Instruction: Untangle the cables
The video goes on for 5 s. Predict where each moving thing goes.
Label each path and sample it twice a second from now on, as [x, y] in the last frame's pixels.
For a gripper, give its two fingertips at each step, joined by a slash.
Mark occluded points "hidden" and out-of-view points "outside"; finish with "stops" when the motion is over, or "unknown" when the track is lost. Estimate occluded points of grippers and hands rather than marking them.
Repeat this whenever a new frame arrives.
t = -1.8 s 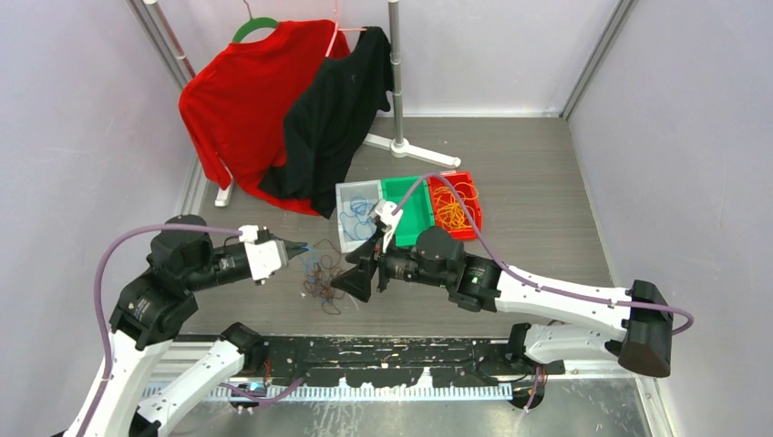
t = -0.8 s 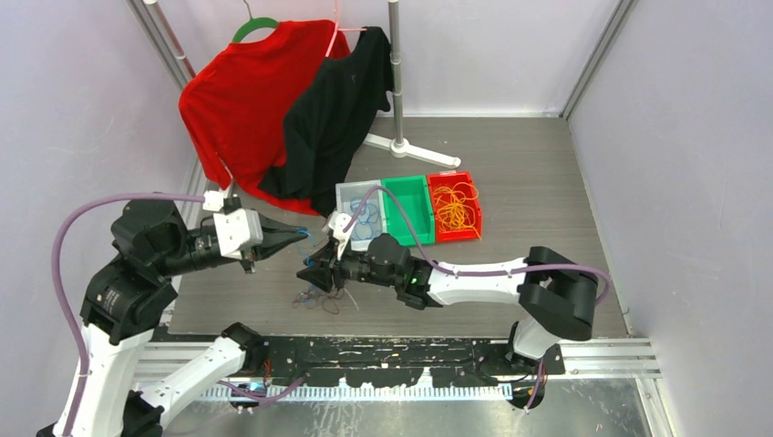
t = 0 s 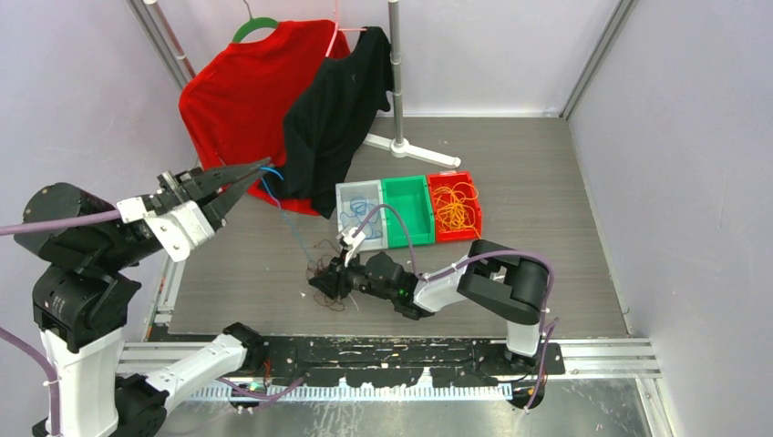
blue cable: [291, 223] [254, 184] [188, 144] [201, 172] [253, 190] [262, 182] [265, 186] [264, 195] [266, 197] [262, 196] [252, 177]
brown cable: [321, 264] [318, 258] [309, 249] [288, 280] [294, 269] [312, 252] [317, 257] [309, 269] [312, 264] [303, 263] [312, 262]
left gripper: [271, 159]/[265, 169] [194, 88]/[198, 98] [68, 26]/[71, 37] [113, 45]/[118, 55] [205, 85]/[215, 93] [211, 93]/[220, 100] [214, 95]/[224, 102] [215, 95]/[225, 103] [215, 95]/[225, 103] [213, 95]/[223, 103] [180, 61]/[191, 69]
right gripper: [313, 276]/[309, 281] [318, 279]/[315, 283] [330, 281]/[327, 284] [324, 276]/[315, 288] [307, 272]/[295, 294] [308, 263]/[302, 273] [313, 267]/[310, 272] [316, 257]/[310, 269] [308, 264]/[304, 271] [304, 262]/[301, 267] [320, 260]/[317, 264]

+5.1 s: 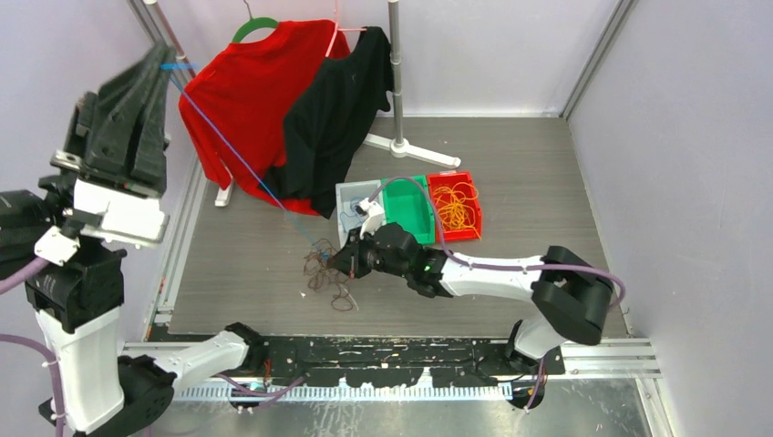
blue cable: [248, 167] [247, 183] [246, 199] [270, 234] [300, 273] [321, 285] [310, 291] [297, 276] [292, 267] [287, 265] [287, 260]
brown cable: [320, 261] [300, 275] [281, 289] [298, 286] [325, 278] [335, 276] [333, 281] [331, 281] [316, 277] [306, 270] [299, 264]
left gripper: [162, 42]/[174, 51] [184, 67]/[195, 75] [205, 92]/[216, 100] [235, 143]/[246, 157] [266, 200]/[278, 224] [298, 245]/[306, 286] [306, 236]/[318, 265] [308, 242]/[309, 248] [303, 238]/[302, 243] [302, 236]/[301, 241] [302, 230]/[300, 234]
right gripper: [330, 260]/[327, 264] [325, 242]/[316, 260] [320, 225]/[304, 256] [320, 231]/[308, 254] [322, 243]/[316, 254] [318, 245]/[317, 250] [317, 250]/[315, 256] [312, 251]/[311, 258] [310, 256]/[306, 264] [306, 250]/[302, 260] [303, 260]/[300, 268]

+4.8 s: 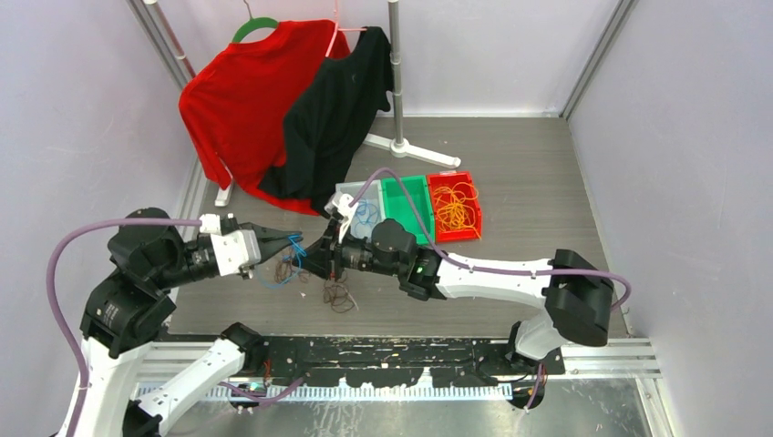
blue cable: [286, 263] [287, 252] [287, 252] [288, 252] [289, 252] [289, 252] [289, 252] [288, 253] [288, 253] [292, 243] [260, 219]
brown cable: [294, 268] [311, 256] [309, 262] [308, 262] [307, 262] [307, 262] [308, 262] [305, 268] [302, 274] [303, 269] [316, 286]
left gripper: [302, 233]/[301, 238] [301, 222]/[300, 227] [300, 220]/[298, 226] [302, 222]/[301, 227] [304, 223]/[303, 228] [304, 223]/[302, 228] [303, 223]/[302, 228] [303, 223]/[302, 228] [303, 222]/[303, 228] [310, 211]/[309, 216] [271, 181]/[271, 188]
right gripper: [303, 254]/[300, 263] [302, 273]/[300, 278] [332, 268]/[328, 288] [320, 256]/[320, 280] [313, 249]/[314, 273] [312, 250]/[314, 269] [312, 251]/[314, 266] [304, 250]/[305, 263] [294, 252]/[292, 260] [286, 246]/[285, 251] [304, 275]/[302, 280]

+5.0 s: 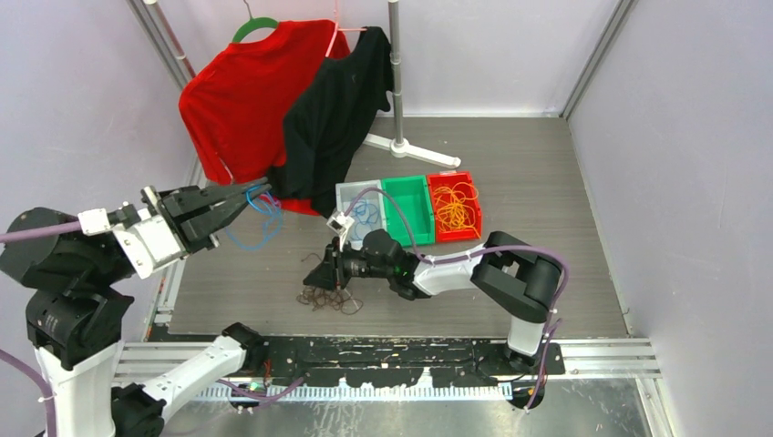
blue cable: [257, 217] [275, 234] [285, 250] [300, 240] [327, 211] [356, 178] [360, 166] [360, 178] [357, 202] [360, 214] [364, 219]
left gripper: [267, 179]/[267, 186] [290, 202]/[289, 208] [304, 219]/[303, 224] [306, 224]/[305, 231] [300, 224]/[303, 244] [293, 223]/[302, 259] [288, 223]/[301, 267] stops
right gripper: [306, 278]/[303, 282] [330, 240]/[318, 266] [315, 224]/[306, 263] [310, 217]/[308, 230] [330, 194]/[329, 198] [356, 167]/[355, 171] [367, 150]/[367, 154] [367, 157]/[368, 161] [354, 190]/[358, 196] [359, 212]/[365, 217] [351, 225]/[362, 223]

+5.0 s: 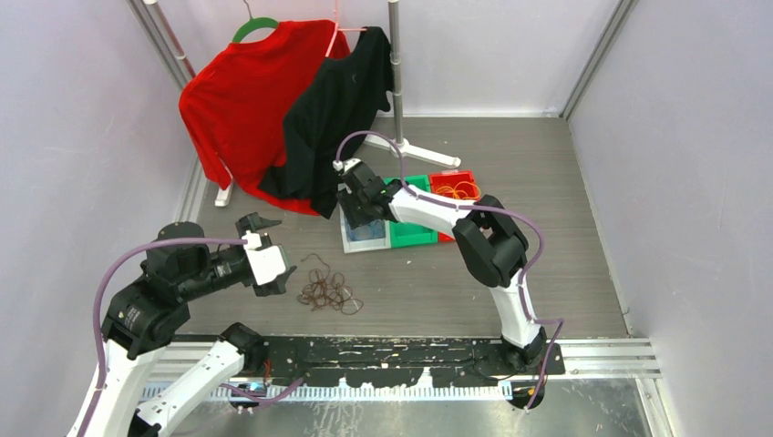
brown cable: [318, 282] [318, 282] [318, 282] [318, 282] [318, 282] [329, 280] [326, 274] [315, 268] [313, 264] [306, 255] [302, 237]
brown cable bundle: [333, 297] [333, 297] [333, 297] [333, 297] [331, 296] [324, 299] [323, 304] [319, 302] stops
left gripper: [283, 221]/[297, 268] [283, 219]/[298, 268] [268, 210]/[303, 268] [275, 217]/[309, 271] [273, 211]/[303, 276] [278, 224]/[304, 286] [307, 241]/[318, 285] [321, 243]/[326, 280] [323, 251]/[323, 257] [317, 239]/[317, 245] [316, 228]/[316, 234]
right gripper: [350, 226]/[361, 223] [347, 206]/[366, 201] [344, 207]/[358, 222] [348, 296]/[361, 302] [355, 299]/[360, 302] [347, 268]/[346, 273] [332, 258]/[331, 263] [316, 246]/[316, 251] [314, 240]/[312, 248] [338, 238]/[326, 268] [303, 248]/[293, 271]

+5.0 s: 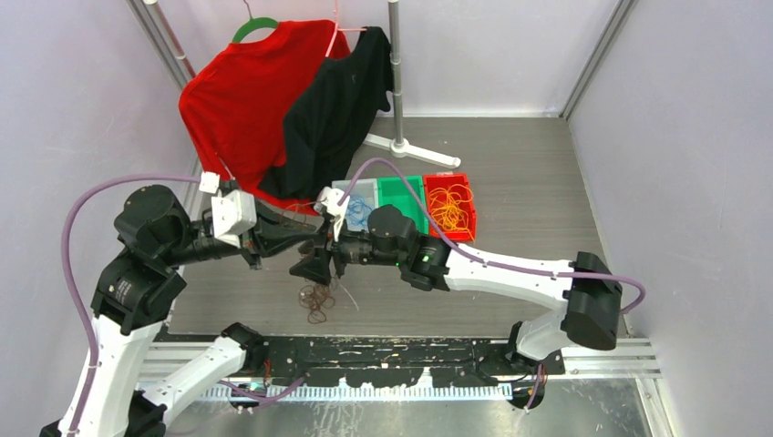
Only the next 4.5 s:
brown cable: [302, 235] [278, 196] [221, 178] [250, 175] [288, 219] [288, 231] [290, 226] [294, 239] [294, 235] [289, 241]
left gripper: [316, 227]/[316, 233] [294, 195]/[294, 203] [246, 149]/[251, 159] [262, 157]/[265, 165] [296, 199]/[296, 207] [301, 206]/[301, 213] [303, 215]/[303, 223] stops
right gripper: [300, 249]/[290, 272] [310, 279]/[308, 284] [321, 290]/[319, 294] [331, 254]/[312, 277] [337, 228]/[324, 271] [303, 228]/[294, 266] [300, 235]/[296, 250] [319, 230]/[306, 264] [310, 229]/[297, 263] [301, 232]/[294, 261]

